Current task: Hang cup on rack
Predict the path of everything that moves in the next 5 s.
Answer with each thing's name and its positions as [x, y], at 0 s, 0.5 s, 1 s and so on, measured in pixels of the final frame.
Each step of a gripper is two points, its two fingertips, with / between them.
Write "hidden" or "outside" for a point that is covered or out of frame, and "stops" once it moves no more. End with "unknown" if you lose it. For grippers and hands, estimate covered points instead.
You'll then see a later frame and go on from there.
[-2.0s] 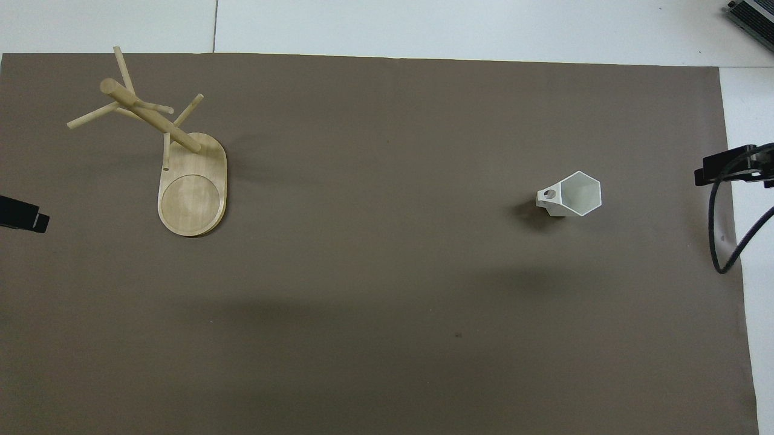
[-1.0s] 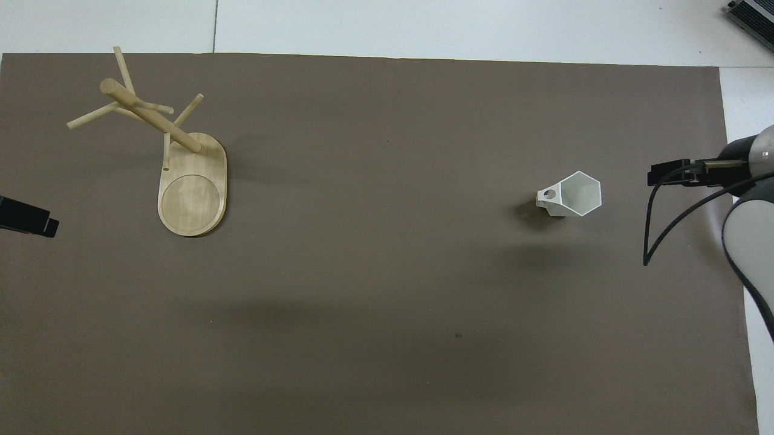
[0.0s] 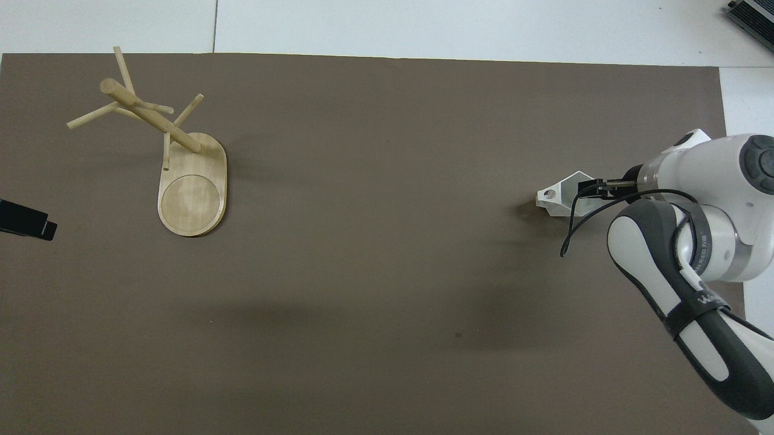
white hexagonal cup: [571, 195] [571, 195] [572, 193] [559, 189] [511, 153] [379, 170] [293, 191] [256, 180] [240, 181] stops
robot's left gripper: [46, 230]/outside [46, 230]/outside [46, 230]/outside [46, 230]/outside [48, 242]/outside [67, 245]/outside [59, 234]/outside [72, 206]/[28, 165] [122, 207]/[97, 154] [135, 234]/[124, 166] [156, 229]/[147, 157]
robot's right gripper: [628, 193]/[583, 191] [609, 198]/[587, 196] [594, 197]/[593, 197] [585, 193]/[583, 193] [537, 157]/[535, 156] [412, 178]/[410, 177] [331, 198]/[330, 197] [295, 190]/[293, 189] [273, 194]/[271, 193] stops

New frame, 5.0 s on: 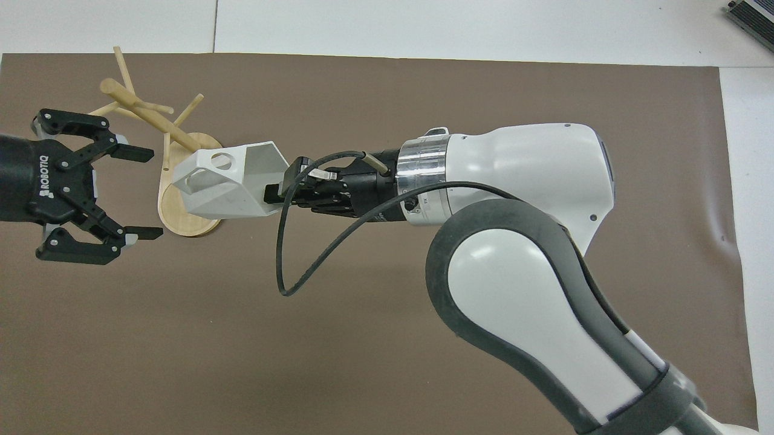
white hexagonal cup: [235, 181] [235, 181] [235, 182] [235, 182] [235, 183] [237, 182] [238, 182] [237, 178] [231, 165] [222, 158] [206, 142]
robot's left gripper: [154, 231]/[146, 159] [169, 215]/[156, 143] [199, 222]/[186, 156] [210, 224]/[196, 163] [221, 224]/[207, 162] [232, 221]/[221, 172] [232, 221]/[222, 172] [232, 219]/[221, 171] [231, 207]/[217, 161] [229, 204]/[209, 167] [214, 185]/[185, 158]
robot's right gripper: [273, 195]/[271, 194] [273, 195]/[272, 194] [273, 195]/[272, 194] [273, 196]/[271, 195] [274, 197]/[272, 196] [276, 195]/[274, 195] [276, 196]/[275, 195] [280, 198]/[270, 194] [303, 205]/[262, 184] [345, 190]/[298, 177] [449, 155]/[402, 148]

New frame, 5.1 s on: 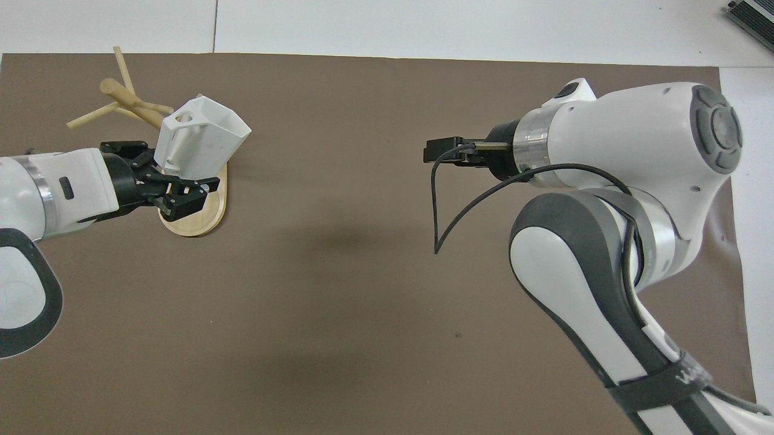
white hexagonal cup: [202, 139] [208, 127] [207, 123] [194, 118] [171, 114] stops
robot's left gripper: [213, 182]/[184, 157] [222, 163]/[191, 147] [227, 155]/[196, 147] [218, 150]/[186, 144] [200, 140]/[170, 144] [199, 137]/[160, 145] [163, 166]/[114, 163] [102, 203]/[41, 194] [62, 188]/outside [69, 199]/outside unknown
robot's right gripper: [472, 158]/[425, 153] [607, 153]/[557, 147] [700, 174]/[647, 168] [729, 183]/[672, 177] [760, 183]/[698, 174] [766, 193]/[703, 183] [763, 198]/[700, 187] [763, 199]/[700, 188] outside/[726, 167] outside/[728, 168] unknown

